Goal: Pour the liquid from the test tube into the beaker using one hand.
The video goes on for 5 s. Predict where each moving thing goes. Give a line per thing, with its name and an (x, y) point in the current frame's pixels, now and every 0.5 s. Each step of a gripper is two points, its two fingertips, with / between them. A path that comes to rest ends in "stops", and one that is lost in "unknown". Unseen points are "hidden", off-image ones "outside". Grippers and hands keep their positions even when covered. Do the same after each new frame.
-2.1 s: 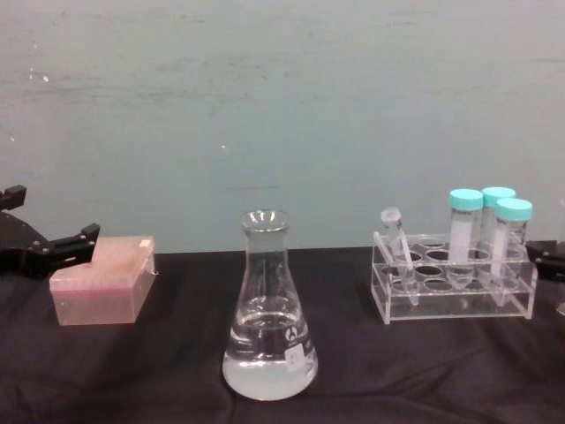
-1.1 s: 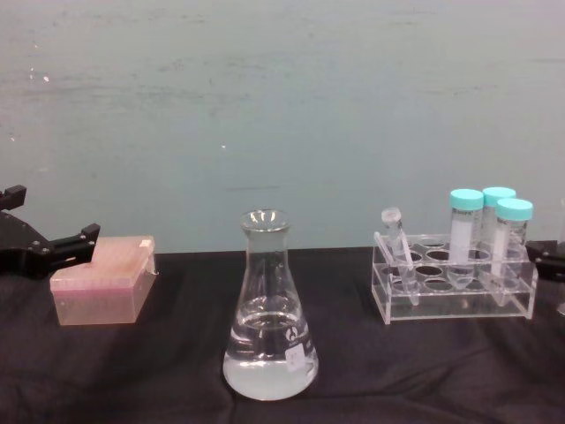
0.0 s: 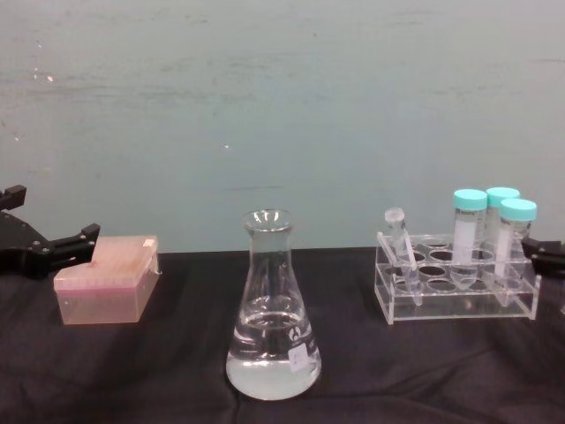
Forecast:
right black gripper: (524, 244)/(563, 195) (462, 230)/(513, 182) (416, 226)/(472, 177) (396, 236)/(448, 186) (375, 247)/(424, 194) (370, 252)/(417, 200) (373, 254)/(421, 202) (372, 254)/(419, 202) (374, 246)/(412, 208) (382, 239)/(409, 214) (388, 233)/(407, 219)

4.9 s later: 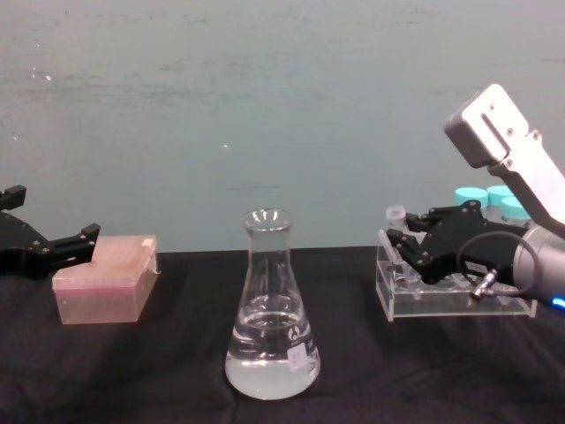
small clear test tube: (405, 252) (405, 252) (409, 250) (412, 249) (414, 244) (413, 228) (406, 192) (389, 165) (362, 157) (340, 159) (333, 165)
right black gripper: (388, 233)/(407, 219) (388, 233)/(407, 219) (393, 233)/(412, 218) (397, 232)/(417, 218) (400, 226)/(420, 213) (399, 210)/(420, 198) (393, 174)/(413, 161) (373, 150)/(394, 135) (343, 149)/(362, 130) (318, 159)/(333, 135) (307, 167)/(318, 140)

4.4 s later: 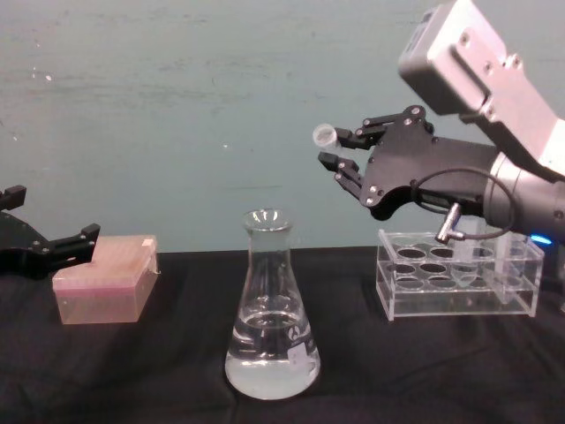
small clear test tube: (342, 158) (335, 163) (325, 170) (322, 171) (319, 176) (315, 176) (311, 176) (307, 175) (304, 175) (303, 172) (303, 169)
right black gripper: (320, 157)/(336, 134) (310, 165)/(321, 139) (296, 175)/(305, 147) (291, 180)/(298, 152) (288, 186)/(292, 157) (286, 188)/(289, 160) (284, 193)/(284, 163) stops

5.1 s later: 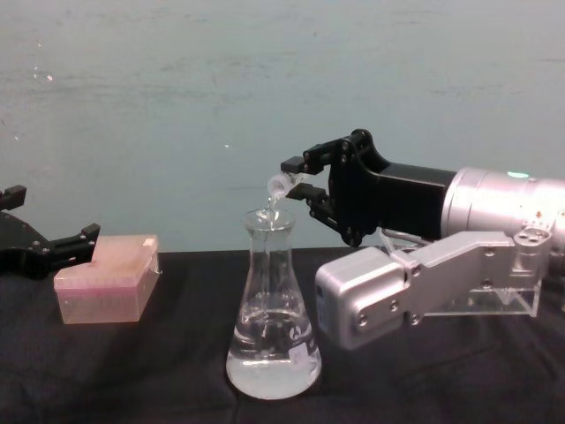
small clear test tube: (303, 169) (304, 167) (306, 160) (338, 139) (385, 145) (418, 161) (423, 186) (421, 199) (419, 212) (415, 223) (411, 228)
right black gripper: (287, 193)/(282, 166) (288, 194)/(283, 167) (288, 186)/(284, 158) (314, 152)/(319, 125) (368, 135)/(384, 117) (406, 137)/(428, 126) (412, 161)/(434, 151) (410, 174)/(432, 165) (408, 187)/(429, 179) (405, 199)/(424, 191) (401, 204)/(420, 195)

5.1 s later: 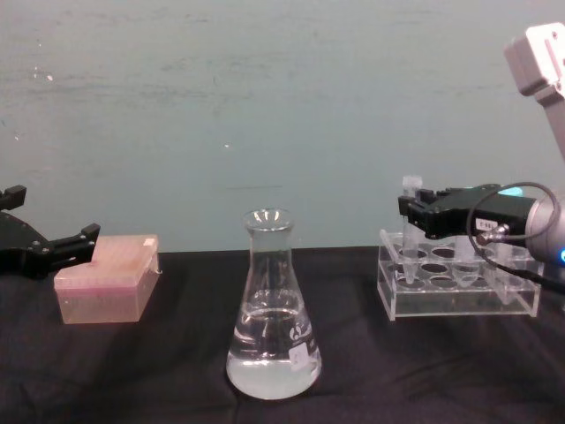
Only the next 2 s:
small clear test tube: (411, 229) (409, 250) (409, 249) (406, 249) (404, 249)
right black gripper: (400, 205)/(419, 196) (387, 208)/(426, 193) (381, 211)/(435, 190) stops

